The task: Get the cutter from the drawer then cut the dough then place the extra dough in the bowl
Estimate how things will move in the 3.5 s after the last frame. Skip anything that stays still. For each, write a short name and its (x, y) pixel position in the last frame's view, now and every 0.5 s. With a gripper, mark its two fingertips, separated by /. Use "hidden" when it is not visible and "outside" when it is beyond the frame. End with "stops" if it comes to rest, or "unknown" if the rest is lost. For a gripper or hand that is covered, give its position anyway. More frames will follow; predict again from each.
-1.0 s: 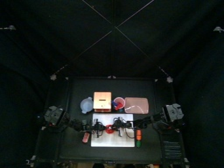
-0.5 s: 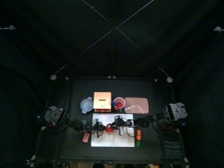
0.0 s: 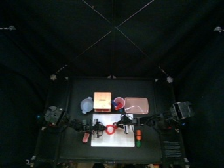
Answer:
red dough ring: (110, 129) (110, 129) (110, 129) (110, 129) (110, 129) (105, 125) (97, 116) (88, 106)
robot's left gripper: (107, 126)/(107, 130) (107, 126)/(107, 130) (109, 122)/(109, 130) (110, 121)/(110, 129) (110, 123)/(110, 128) (105, 119)/(105, 124) (89, 107)/(89, 112) (83, 101)/(85, 106)
robot's right gripper: (117, 127)/(117, 125) (121, 127)/(121, 125) (123, 130)/(123, 124) (121, 130)/(121, 123) (124, 128)/(124, 121) (124, 126)/(124, 120) stops

